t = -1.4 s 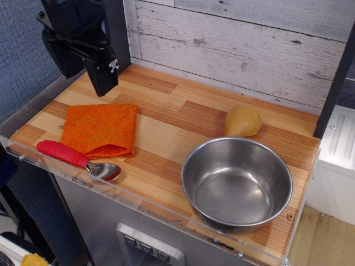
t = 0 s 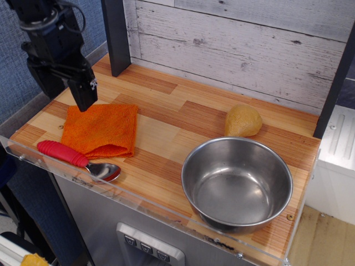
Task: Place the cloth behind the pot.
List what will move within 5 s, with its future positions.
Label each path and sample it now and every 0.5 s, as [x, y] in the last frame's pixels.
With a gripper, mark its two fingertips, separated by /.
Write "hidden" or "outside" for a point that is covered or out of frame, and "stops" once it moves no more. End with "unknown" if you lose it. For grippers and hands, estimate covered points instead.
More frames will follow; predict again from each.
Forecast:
orange cloth: [100, 130] [102, 129] [105, 128] [107, 127] [134, 117] [173, 102] [205, 98] [218, 103] [222, 110] [224, 117] [224, 117]
toy chicken drumstick: [241, 125] [241, 125] [241, 125] [241, 125] [241, 125] [241, 125] [243, 127] [248, 131] [253, 138] [260, 147] [260, 147]
black robot gripper: [54, 96]/[86, 109] [64, 104]/[94, 116] [73, 112]/[102, 124] [82, 119]/[110, 131] [112, 111]/[140, 123] [151, 97]/[179, 108] [185, 92]/[212, 104] [197, 96]/[224, 111] [201, 103]/[228, 119] [199, 102]/[228, 116] [193, 66]/[227, 79]

